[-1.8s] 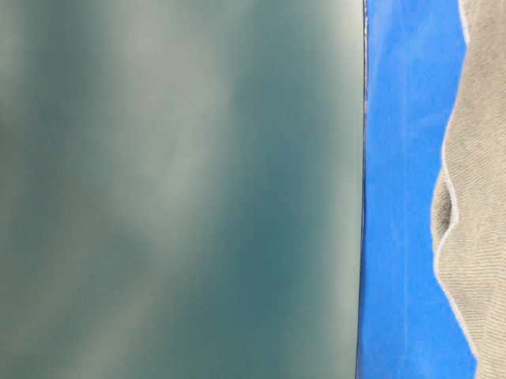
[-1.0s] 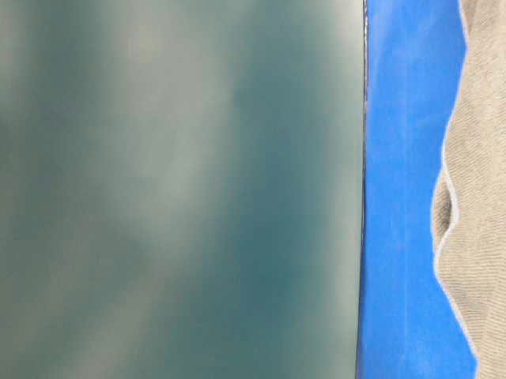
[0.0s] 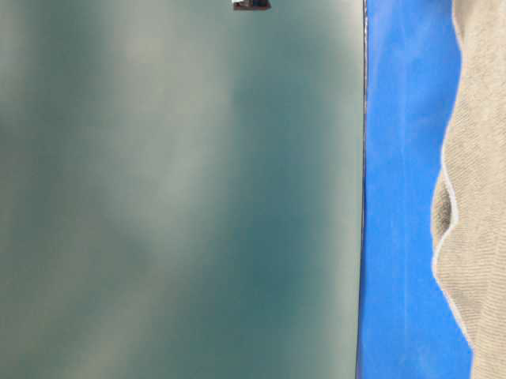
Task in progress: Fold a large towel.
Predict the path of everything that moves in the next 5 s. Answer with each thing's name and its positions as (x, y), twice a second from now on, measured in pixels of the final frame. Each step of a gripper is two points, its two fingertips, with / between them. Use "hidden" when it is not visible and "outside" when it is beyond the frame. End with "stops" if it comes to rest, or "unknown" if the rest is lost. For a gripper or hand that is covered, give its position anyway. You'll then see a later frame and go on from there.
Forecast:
large beige towel: (478, 188) (474, 186) (392, 186) (310, 182) (228, 178) (212, 184) (229, 189) (266, 189) (299, 189) (321, 189) (358, 188)

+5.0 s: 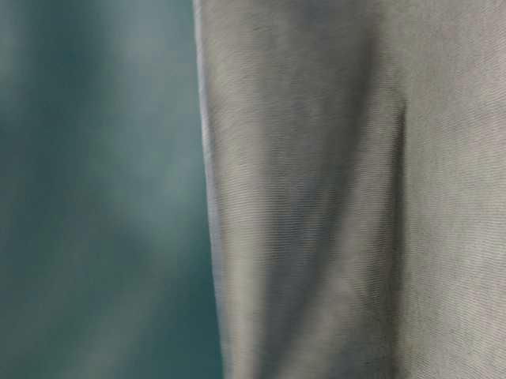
large beige towel: (360, 188) (443, 186) (450, 188) (456, 189) (456, 189) (456, 189) (454, 189) (385, 189) (306, 190) (265, 204) (241, 181)

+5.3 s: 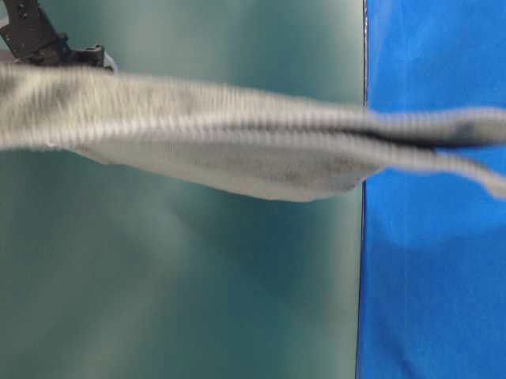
large beige towel: (241, 133) (269, 33) (288, 24) (369, 82) (406, 129) (411, 169) (437, 165) (443, 164) (443, 164) (443, 164) (422, 158)
left gripper: outside outside outside (470, 46)/(490, 44) (460, 144)/(479, 151) (443, 315)/(460, 336) (253, 298)/(275, 305) (298, 256)/(303, 279) (383, 216)/(377, 249) (380, 233)/(380, 239) (313, 230)/(315, 235)
right gripper: (115, 147)/(119, 142) (135, 73)/(139, 68) (212, 71)/(215, 66) (244, 165)/(248, 158) (248, 201)/(252, 194) (231, 193)/(234, 187) (220, 125)/(223, 119) (298, 91)/(301, 86) (378, 108)/(379, 99) (376, 111)/(378, 104) (318, 95)/(320, 89)

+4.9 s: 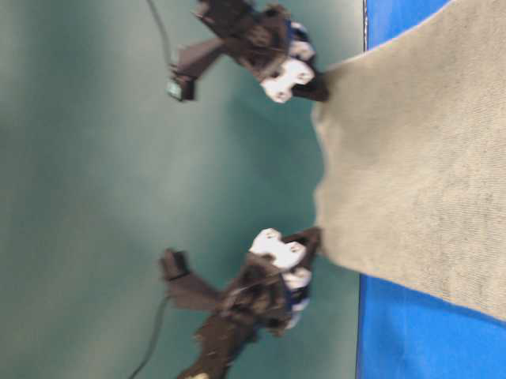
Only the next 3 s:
large beige towel: (425, 158) (410, 156) (419, 152) (465, 155) (473, 156) stops
left gripper: (319, 230)/(320, 235) (288, 229)/(291, 234) (357, 266)/(365, 271) (478, 290)/(481, 301) (504, 319)/(504, 347) outside outside
right gripper: (325, 98)/(327, 92) (286, 82)/(289, 77) (326, 11)/(330, 6) outside outside outside outside

